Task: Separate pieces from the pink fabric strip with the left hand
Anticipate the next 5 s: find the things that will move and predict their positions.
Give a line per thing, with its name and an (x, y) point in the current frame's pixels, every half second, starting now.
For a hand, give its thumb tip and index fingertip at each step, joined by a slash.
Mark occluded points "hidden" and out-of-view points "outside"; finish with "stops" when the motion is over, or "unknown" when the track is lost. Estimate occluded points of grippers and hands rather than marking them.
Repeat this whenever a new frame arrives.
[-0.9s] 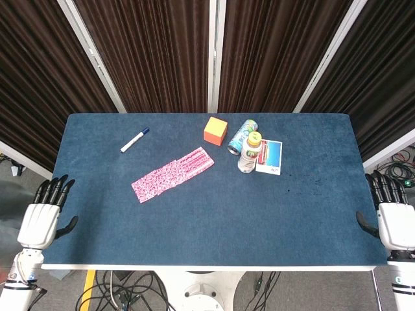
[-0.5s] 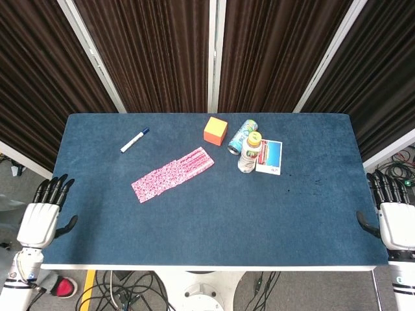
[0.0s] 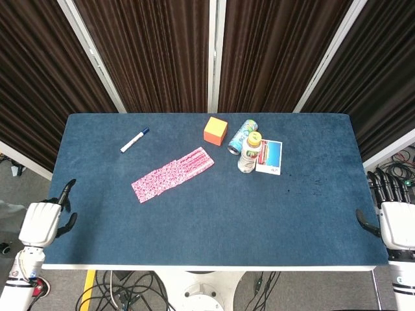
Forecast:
pink patterned card: (143, 190) (143, 190) (143, 190) (143, 190) (142, 190) (138, 186) (126, 178) stops
pink patterned card: (149, 186) (149, 186) (149, 186) (149, 186) (149, 186) (149, 186) (149, 186) (149, 186) (149, 186) (149, 186) (152, 196)
left robot hand: (76, 213)/(75, 179) (102, 216)/(107, 189) (125, 215)/(134, 193) (136, 210)/(146, 191) (134, 209)/(146, 192) (129, 205)/(140, 189) (118, 195)/(127, 180) (112, 191)/(119, 173) (130, 198)/(139, 180) (137, 200)/(147, 185) (139, 211)/(150, 194)
right robot hand: (357, 209)/(368, 172) (356, 208)/(367, 170) (358, 207)/(368, 169) (361, 208)/(372, 169) (361, 207)/(373, 169) (359, 206)/(370, 168) (354, 204)/(364, 166) (352, 202)/(362, 165) (353, 203)/(363, 165) (361, 203)/(373, 167) (359, 203)/(371, 167)

